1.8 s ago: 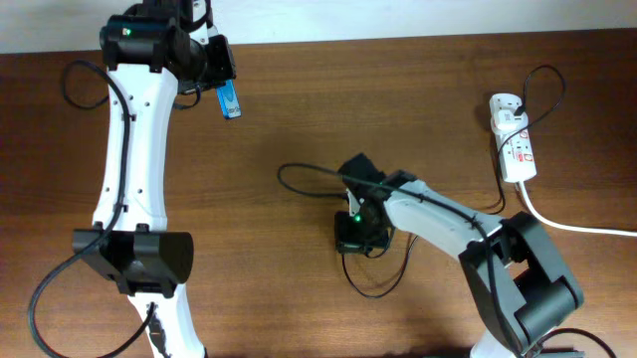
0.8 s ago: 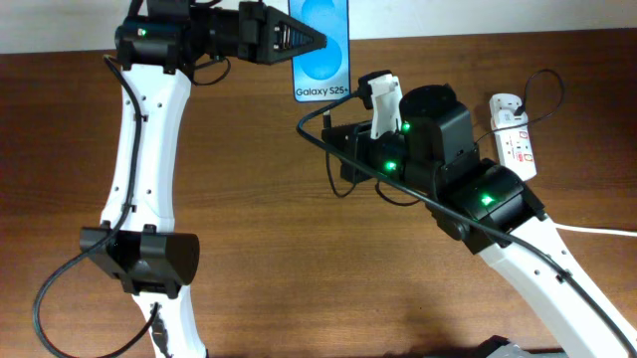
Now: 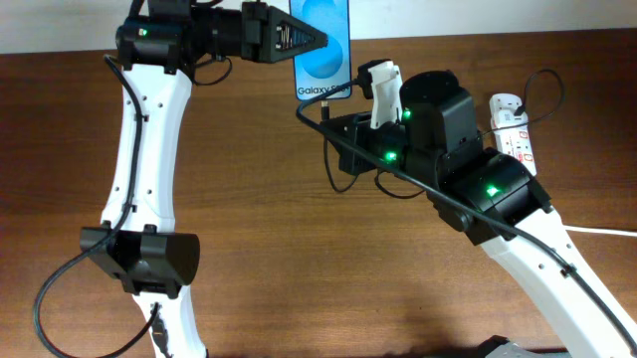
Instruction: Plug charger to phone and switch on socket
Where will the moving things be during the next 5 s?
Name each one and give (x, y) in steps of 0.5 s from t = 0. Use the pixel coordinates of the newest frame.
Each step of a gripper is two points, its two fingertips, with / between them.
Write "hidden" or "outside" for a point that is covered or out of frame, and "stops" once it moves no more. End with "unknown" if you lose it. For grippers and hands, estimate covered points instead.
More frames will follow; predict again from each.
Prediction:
blue Galaxy smartphone: (321, 42) (321, 42) (320, 41) (321, 44) (322, 41) (322, 41) (322, 41) (321, 40) (320, 41) (321, 39) (314, 87)
robot's left gripper: (323, 38)/(323, 38) (323, 37)/(323, 37) (323, 37)/(323, 37) (323, 38)/(323, 38) (324, 37)/(324, 37) (324, 37)/(324, 37) (324, 37)/(324, 37) (324, 37)/(324, 37) (323, 37)/(323, 37) (322, 36)/(322, 36) (299, 96)/(299, 96)
robot's right gripper: (324, 126)/(324, 126) (323, 126)/(324, 126) (323, 124)/(323, 124) (322, 127)/(323, 127) (326, 124)/(327, 124) (323, 124)/(323, 124) (322, 123)/(322, 123) (323, 122)/(323, 122) (323, 118)/(324, 118) (319, 112)/(327, 111) (331, 144)/(382, 142)

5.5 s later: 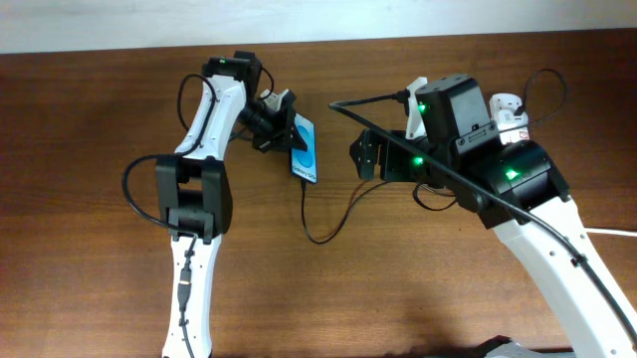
robot's left gripper: (306, 149)/(306, 149) (301, 159)/(308, 156) (278, 168)/(311, 161) (219, 71)/(269, 68) stops
robot's right gripper: (353, 150)/(404, 152) (354, 151)/(404, 153) (416, 159)/(466, 171) (553, 113)/(596, 139) (544, 130)/(583, 153) (525, 132)/(559, 156) stops

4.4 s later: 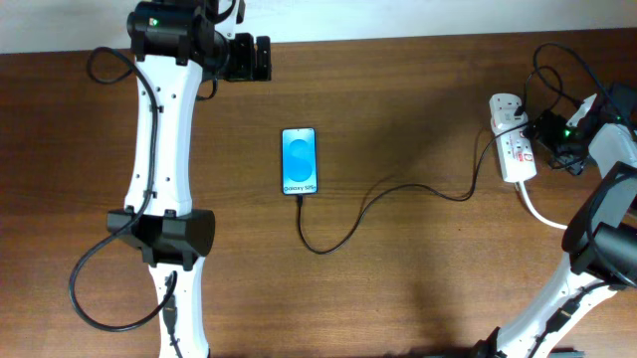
robot's right gripper: (524, 131)/(555, 156) (522, 132)/(554, 156) (521, 131)/(556, 153) (520, 131)/(555, 151) (497, 132)/(529, 152) (544, 114)/(591, 137) (472, 227)/(517, 246) (446, 246)/(496, 237) (433, 221)/(485, 202) (432, 222)/(483, 208) (433, 222)/(484, 208)

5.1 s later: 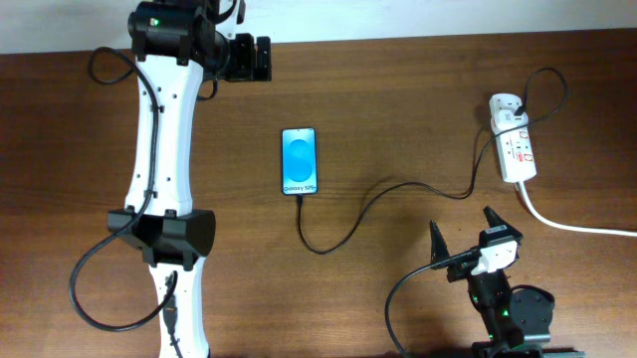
robot's left gripper: (219, 71)/(269, 68) (219, 71)/(269, 68) (218, 68)/(268, 65) (154, 174)/(220, 174) (194, 214)/(243, 215) (177, 218)/(229, 219) (162, 230)/(214, 226) stops

